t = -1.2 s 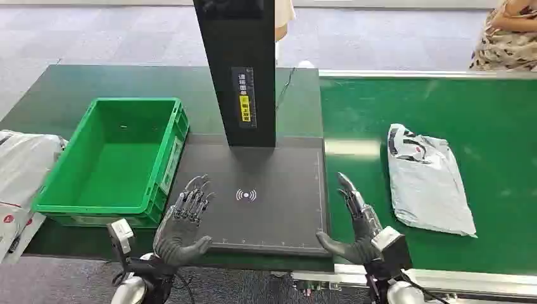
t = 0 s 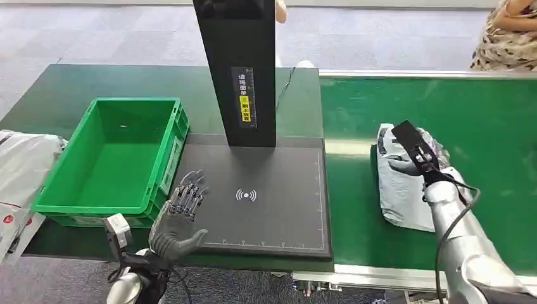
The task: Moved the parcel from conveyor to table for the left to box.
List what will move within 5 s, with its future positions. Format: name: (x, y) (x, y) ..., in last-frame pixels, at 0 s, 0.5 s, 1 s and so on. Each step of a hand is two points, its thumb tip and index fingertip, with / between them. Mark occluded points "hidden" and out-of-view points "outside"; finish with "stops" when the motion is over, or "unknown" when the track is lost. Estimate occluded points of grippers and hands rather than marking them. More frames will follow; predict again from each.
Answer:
white plastic parcel with black print: (417, 178) (411, 178) (410, 178) (392, 168) (360, 150) (286, 181) (257, 201) (260, 201) (260, 202) (266, 202) (268, 202)
white mailer bag with black letters: hidden hidden (536, 149) (536, 153) (536, 160) (536, 164) (536, 167) (536, 170) (536, 174) (536, 178) (534, 181)
left robot hand: (206, 232)/(207, 189) (208, 231)/(208, 188) (206, 230)/(206, 187) (200, 227)/(199, 184) (193, 223)/(190, 181) (197, 218)/(195, 178) (198, 219)/(195, 180) (201, 227)/(194, 186) (225, 234)/(204, 186) (238, 212)/(231, 184) (235, 206)/(228, 187)
right robot hand: (388, 162)/(398, 131) (394, 196)/(396, 155) (399, 201)/(399, 170) (388, 189)/(388, 160) (367, 172)/(368, 139) (289, 190)/(291, 167) (263, 206)/(264, 172) (287, 186)/(295, 125) (323, 186)/(342, 119) (329, 198)/(352, 132) (332, 202)/(356, 139)

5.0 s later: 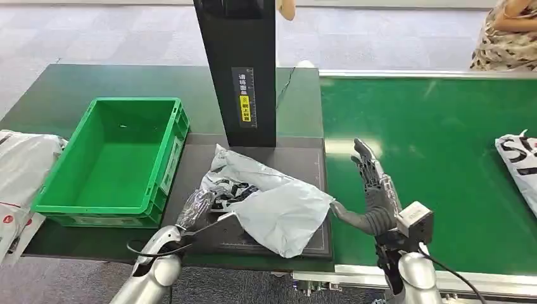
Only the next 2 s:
white plastic parcel with black print: (268, 202) (178, 190) (115, 173) (99, 159) (128, 159)
white mailer bag with black letters: (534, 181) (531, 183) (528, 185) (524, 186) (520, 187)
left robot hand: (235, 206)/(228, 187) (151, 188)/(143, 172) (86, 173)/(73, 154) (75, 161)/(61, 138) (126, 155)/(117, 129)

